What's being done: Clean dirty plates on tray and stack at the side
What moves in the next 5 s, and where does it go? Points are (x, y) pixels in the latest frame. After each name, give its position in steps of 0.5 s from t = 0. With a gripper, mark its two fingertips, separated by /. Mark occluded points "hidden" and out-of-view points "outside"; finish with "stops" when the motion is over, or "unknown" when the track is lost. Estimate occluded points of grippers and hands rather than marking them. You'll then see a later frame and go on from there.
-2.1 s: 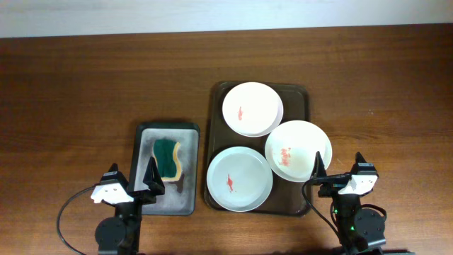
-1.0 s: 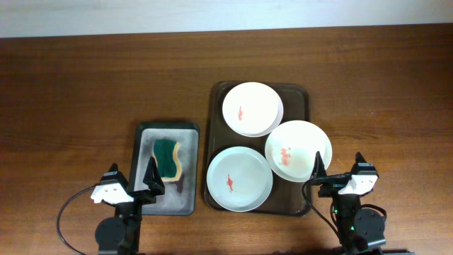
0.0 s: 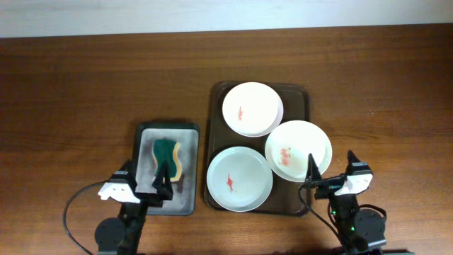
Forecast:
green and yellow sponge: (167, 159) (167, 159) (168, 160) (170, 165) (176, 167) (206, 171) (236, 176) (223, 173) (211, 171) (195, 163) (182, 169)
pale blue plate: (239, 178) (239, 178) (239, 178) (239, 178) (239, 178) (238, 175) (238, 173) (238, 171) (238, 169) (241, 164) (251, 153)
cream white plate: (298, 151) (298, 151) (298, 151) (298, 151) (298, 151) (299, 149) (300, 147) (303, 145) (307, 143) stops
small grey soapy water tray: (165, 169) (165, 169) (163, 169) (162, 172) (162, 178) stops
robot's left gripper: (130, 161)/(163, 162) (133, 167)/(170, 170) (150, 168)/(169, 164) (156, 158)/(177, 156) (171, 144)/(171, 144) (227, 155)/(227, 155) (231, 170)/(231, 170) (248, 160)/(248, 160) (216, 172)/(216, 172) (169, 157)/(169, 157) (151, 158)/(183, 151)
robot's right gripper: (311, 154)/(347, 151) (302, 156)/(338, 143) (279, 171)/(314, 161) (283, 174)/(314, 170) (271, 180)/(283, 180) (267, 174)/(267, 174) (268, 174)/(268, 174) (273, 171)/(273, 171) (267, 173)/(267, 173) (273, 170)/(273, 170) (296, 150)/(296, 150)

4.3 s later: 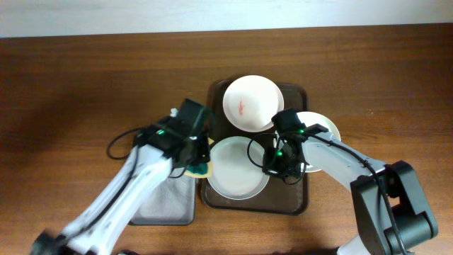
green and yellow sponge: (200, 160) (187, 166) (175, 172) (165, 177) stops
pale blue plate: (238, 168) (247, 157) (256, 146) (266, 136) (275, 133) (270, 136) (280, 138) (318, 135) (356, 133) (379, 131) (379, 131)
cream white plate: (308, 142) (308, 142) (308, 142) (308, 142) (308, 142) (308, 142) (307, 141) (306, 140) (305, 139) (281, 151) (244, 171)
robot's left gripper: (197, 154)/(197, 154) (152, 172)/(176, 165) (146, 156)/(179, 151) (146, 155)/(179, 151) (146, 155)/(179, 151) (146, 155)/(179, 151) (146, 155)/(179, 151) (146, 156)/(179, 151) (146, 156)/(179, 151) (146, 156)/(179, 151) (148, 160)/(180, 155)
robot's right gripper: (267, 173)/(267, 173) (296, 154)/(296, 154) (290, 146)/(290, 146) (291, 132)/(291, 132) (297, 126)/(297, 126) (296, 127)/(296, 127) (337, 133)/(337, 133) (403, 138)/(412, 153) (333, 137)/(346, 140) (325, 154)/(325, 154) (270, 166)/(280, 164)

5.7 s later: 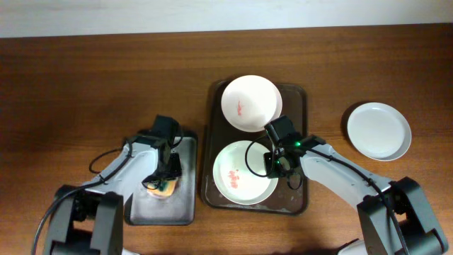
green and yellow sponge: (163, 182) (168, 177) (174, 160) (228, 165) (241, 175) (234, 170) (212, 165) (180, 159) (176, 170) stops
cream white plate: (246, 172) (246, 172) (246, 172) (238, 173) (242, 170) (243, 165) (241, 164) (251, 165) (264, 154) (262, 141) (267, 137)
robot's left gripper: (160, 176)/(170, 174) (155, 165)/(174, 162) (178, 149)/(178, 149) (244, 166)/(244, 166) (218, 165)/(218, 165) (252, 178)/(252, 178) (217, 158)/(217, 158) (176, 152)/(176, 152) (155, 160)/(184, 153) (147, 157)/(183, 149) (147, 157)/(183, 149)
robot's right gripper: (275, 167)/(275, 167) (276, 168)/(276, 168) (276, 168)/(276, 168) (268, 166)/(269, 166) (269, 166)/(269, 166) (273, 165)/(273, 165) (271, 164)/(271, 164) (282, 166)/(282, 166) (298, 147)/(299, 147) (286, 139)/(286, 139) (288, 137)/(288, 137)

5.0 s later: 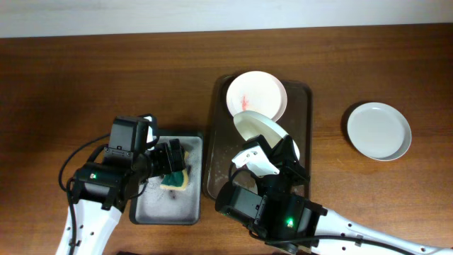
cream white plate: (267, 137) (268, 134) (287, 131) (341, 130) (378, 130) stops
robot's right gripper: (288, 137)/(288, 137) (285, 130)/(285, 130) (293, 129)/(293, 129) (412, 131)/(412, 131) (356, 120)/(373, 132) (309, 165)/(324, 167) (311, 168)/(312, 168) (314, 165)/(314, 165) (294, 169)/(298, 169) (210, 189)/(218, 186) (199, 178)/(205, 177)

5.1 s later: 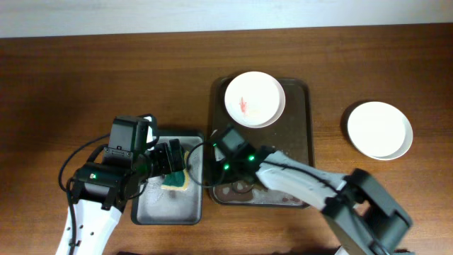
green and yellow sponge: (176, 169) (176, 169) (176, 169) (177, 159) (178, 149) stops
pinkish white plate: (255, 99) (255, 99) (255, 99) (255, 99) (255, 99) (255, 103) (255, 107) (256, 109) (255, 109) (254, 113) (254, 127)
small grey soapy water tray: (168, 177) (168, 177) (168, 176) (170, 166) (171, 155) stops
robot's left gripper: (147, 157)/(183, 150) (159, 150)/(171, 147) (175, 135)/(175, 135) (174, 116)/(174, 116) (164, 137)/(183, 139) (162, 142)/(183, 144) (155, 145)/(189, 148) stops
robot's right gripper: (204, 175)/(211, 174) (260, 162)/(271, 159) (262, 165)/(274, 162) (268, 168)/(282, 165) (263, 199)/(269, 197) (270, 206)/(270, 206) (257, 176)/(269, 173) (299, 124)/(316, 125) (273, 103)/(284, 104) (285, 121)/(285, 121) (284, 116)/(298, 116)

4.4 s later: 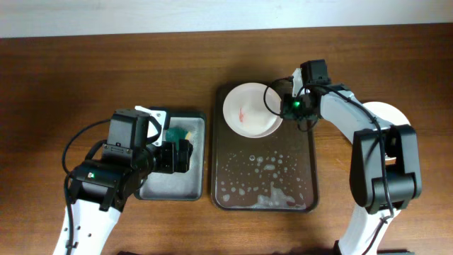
green and yellow sponge: (178, 147) (178, 147) (178, 147) (179, 150) (180, 154) (191, 143) (205, 128) (223, 127) (244, 135) (256, 141) (221, 137)
pinkish white plate: (253, 110) (254, 124) (256, 138) (258, 144) (258, 148) (258, 149) (258, 149) (260, 147) (264, 145) (264, 143) (256, 145)
robot's left gripper: (155, 144)/(192, 147) (155, 144)/(192, 147) (155, 145)/(191, 148) (156, 144)/(189, 146) (173, 149)/(181, 148) (172, 144)/(174, 144) (183, 116)/(183, 116) (241, 128)/(241, 128) (234, 147)/(234, 147) (277, 148)/(277, 148) (229, 135)/(229, 135)
robot's right gripper: (283, 113)/(283, 113) (284, 118)/(297, 119) (283, 138)/(283, 138) (282, 141)/(293, 142) (288, 139)/(307, 136) (288, 140)/(306, 137) (287, 142)/(303, 142) (287, 148)/(287, 148) (286, 149)/(286, 149) (293, 149)/(294, 149) (284, 149)/(284, 149)

